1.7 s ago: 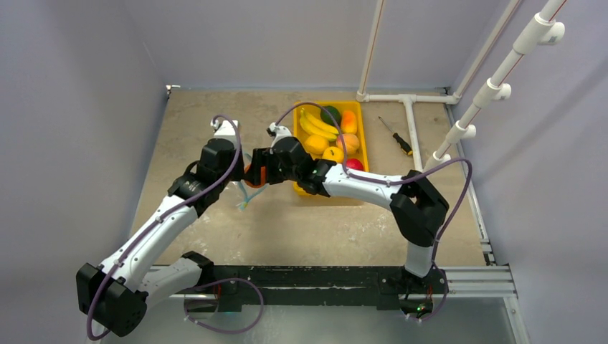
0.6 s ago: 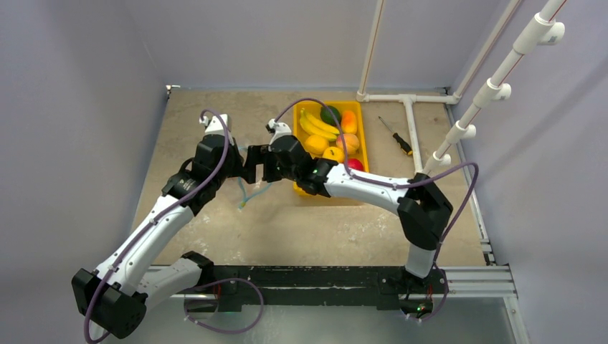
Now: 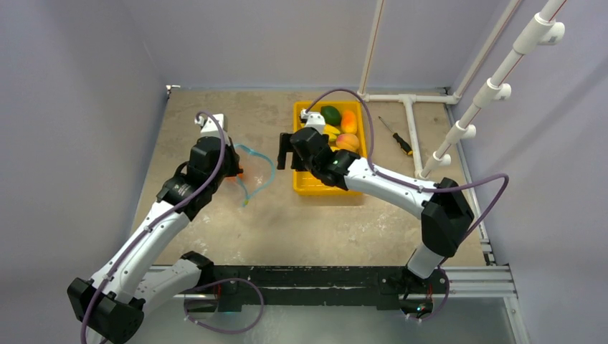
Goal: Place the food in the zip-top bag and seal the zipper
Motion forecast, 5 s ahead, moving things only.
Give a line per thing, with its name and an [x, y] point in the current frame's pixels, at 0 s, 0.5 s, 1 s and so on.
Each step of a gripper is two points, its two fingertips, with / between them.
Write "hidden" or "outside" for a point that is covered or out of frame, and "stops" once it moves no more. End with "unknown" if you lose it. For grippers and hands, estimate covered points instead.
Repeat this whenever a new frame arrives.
round yellow fruit with stem: hidden hidden [332, 158] [332, 159] [331, 158] [324, 146] [294, 142] [269, 165] [252, 179] [247, 182] [245, 182]
robot's right gripper: [280, 157]/[306, 157] [312, 151]/[339, 154] [321, 150]/[347, 153] [322, 151]/[347, 154] [324, 152]/[343, 154] [320, 138]/[340, 141] [287, 137]/[307, 136] [264, 165]/[281, 157] [244, 179]/[260, 169] [240, 183]/[256, 175] [235, 174]/[257, 170]

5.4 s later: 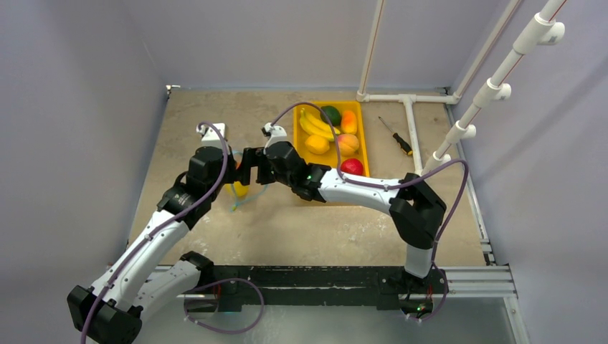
red apple: [351, 169] [351, 169] hidden [351, 171] [351, 171] [350, 171] [350, 171] [349, 167] [341, 154] [304, 154] [276, 174]
robot's right gripper: [235, 173]/[258, 170] [247, 164]/[272, 161] [291, 152]/[317, 153] [325, 155]/[351, 162] [340, 159]/[365, 167] [338, 156]/[362, 165] [338, 166]/[362, 173] [340, 166]/[360, 172] [336, 144]/[356, 150] [293, 154]/[314, 151] [265, 184]/[283, 174]

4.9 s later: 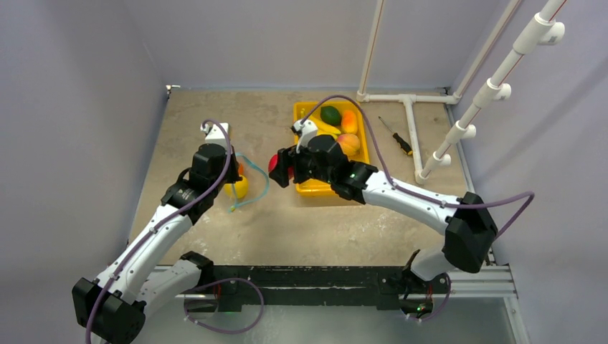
clear zip-top bag with blue zipper: [241, 180] [241, 180] [241, 180] [240, 180] [240, 180] [240, 180] [240, 180] [240, 180] [240, 179] [242, 174] [247, 159]
round orange fruit: [235, 169] [235, 169] [235, 169] hidden hidden hidden hidden hidden hidden hidden [250, 153]
round yellow fruit with stem: [237, 187] [236, 187] [235, 186] [233, 184] [233, 184] [233, 184] [233, 184] [233, 184] [233, 184] [239, 178] [256, 162]
red apple: [280, 166] [263, 189] [252, 183] [250, 183] [251, 185] [251, 185] [251, 185] [251, 185] [250, 186] [249, 184] [246, 176]
robot's left gripper: [237, 163]/[237, 163] [237, 163]/[237, 163] [237, 163]/[237, 163] [237, 163]/[237, 163] [237, 163]/[237, 163] [237, 163]/[237, 163] [237, 163]/[237, 163] [238, 164]/[238, 164] [238, 164]/[238, 164] [235, 161]/[235, 161] [226, 150]/[226, 150]
robot's right gripper: [270, 174]/[288, 166] [252, 197]/[269, 186] [240, 188]/[257, 177] [238, 185]/[259, 175] [239, 174]/[263, 166] [257, 181]/[278, 177] [261, 174]/[278, 172] [258, 171]/[272, 170] [259, 178]/[263, 178] [262, 172]/[262, 172] [266, 149]/[266, 149]

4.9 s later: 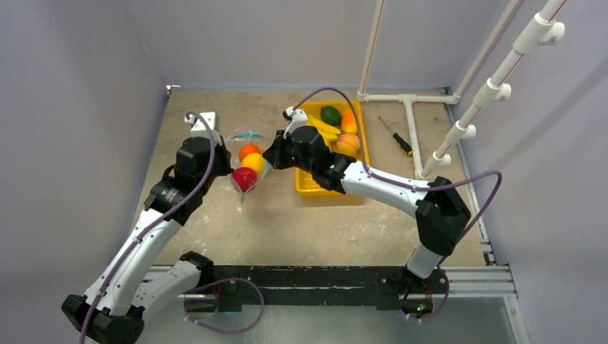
clear zip-top bag with blue zipper: [247, 163] [249, 149] [254, 146] [257, 145] [260, 144] [259, 166] stops
round orange fruit: [249, 154] [252, 152] [259, 152] [258, 156] [257, 161] [242, 187] [256, 182] [247, 187] stops
round yellow fruit with stem: [254, 164] [262, 156] [270, 150] [272, 148] [274, 146] [259, 169] [268, 166] [263, 172] stops
red apple: [244, 179] [252, 169] [258, 165] [258, 166] [258, 166] [252, 189] [259, 185] [255, 189] stops
robot's left gripper: [229, 153]/[229, 153] [225, 147]/[225, 147] [241, 155]/[241, 155] [251, 166]/[251, 166] [244, 141]/[244, 141] [251, 154]/[251, 154] [250, 156]/[250, 156] [248, 153]/[248, 153] stops
robot's right gripper: [264, 154]/[264, 154] [268, 128]/[268, 128] [272, 126]/[272, 126] [283, 139]/[283, 139] [281, 118]/[281, 118] [286, 142]/[286, 142] [276, 146]/[288, 142] [281, 156]/[298, 152] [276, 158]/[295, 159] [269, 164]/[287, 165] [265, 170]/[282, 172]

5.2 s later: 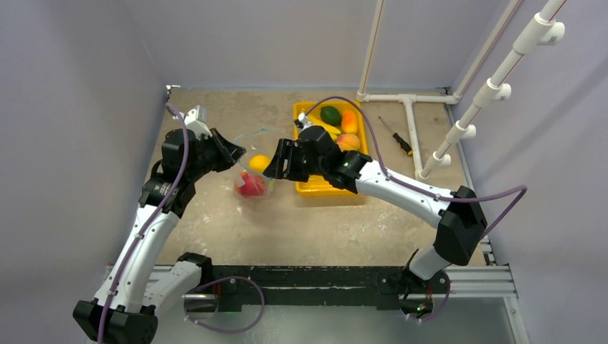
clear zip-top bag with blue zipper: [257, 165] [261, 162] [261, 161] [254, 159] [253, 152] [248, 158] [245, 163] [246, 169] stops
round orange fruit: [243, 185] [257, 184] [268, 182] [253, 176] [256, 178] [242, 180] [233, 182] [229, 184] stops
round yellow fruit with stem: [260, 166] [262, 163] [259, 161] [245, 159] [245, 158] [233, 161] [226, 160] hidden hidden hidden hidden
red apple: [252, 185] [259, 184] [265, 185] [259, 180] [264, 168] [255, 170] [250, 174] stops
robot's left gripper: [244, 149]/[244, 149] [242, 149]/[242, 149] [236, 143]/[236, 143] [248, 160]/[248, 160] [242, 141]/[242, 141] [241, 145]/[241, 145] [240, 144]/[240, 144] [245, 157]/[245, 157] stops
robot's right gripper: [264, 173]/[279, 176] [267, 170]/[267, 170] [263, 149]/[263, 149] [270, 183]/[270, 183] [261, 157]/[261, 157] [260, 164]/[260, 164] [253, 169]/[253, 169] [261, 173]/[269, 172] [279, 149]/[294, 148] [306, 128]/[327, 129] [308, 138]/[331, 140]

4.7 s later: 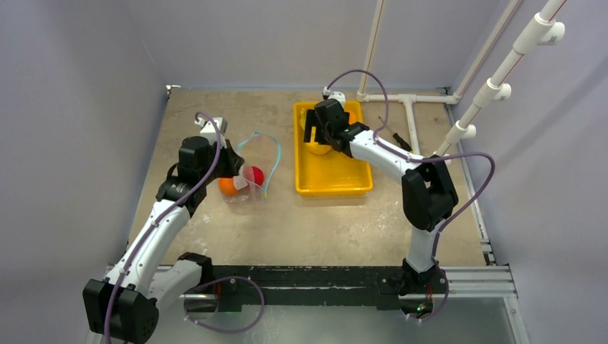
yellow lemon: [318, 144] [318, 144] [319, 145] [321, 143] [310, 128] [285, 132] [269, 147] [265, 158] [263, 163] stops
robot's right gripper: [307, 134]/[331, 136] [309, 141]/[332, 142] [310, 141]/[329, 142] [311, 140]/[330, 142] [308, 119]/[328, 120] [275, 133]/[295, 129] [262, 143]/[280, 137] [256, 156]/[274, 150] [251, 152]/[275, 147] [254, 142]/[278, 138] [288, 125]/[315, 125]

